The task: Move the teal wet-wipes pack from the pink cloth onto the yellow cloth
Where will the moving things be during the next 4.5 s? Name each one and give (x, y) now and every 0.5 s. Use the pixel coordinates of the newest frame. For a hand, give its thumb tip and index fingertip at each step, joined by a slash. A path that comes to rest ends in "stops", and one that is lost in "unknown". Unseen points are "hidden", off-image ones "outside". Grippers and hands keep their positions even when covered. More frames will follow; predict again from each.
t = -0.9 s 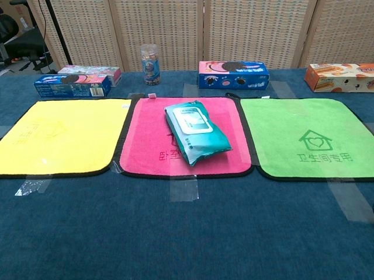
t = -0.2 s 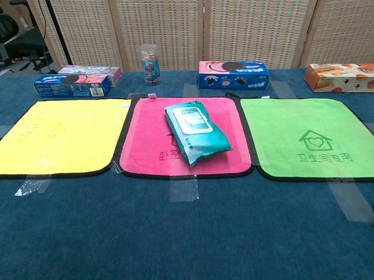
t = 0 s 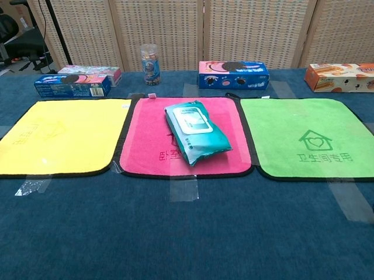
teal wet-wipes pack: (196, 131) (196, 131) (196, 131) (196, 131) (194, 132) (168, 128) (117, 122) (78, 121) (59, 122) (58, 124)
five-fingered robot hand: outside (96, 71)/(147, 63) (169, 91)/(198, 96) (213, 115)/(230, 124) (219, 134)/(227, 150) (187, 127)/(194, 146) (133, 116)/(141, 134) (90, 114)/(100, 132) (69, 115)/(81, 134) (60, 110)/(81, 123)

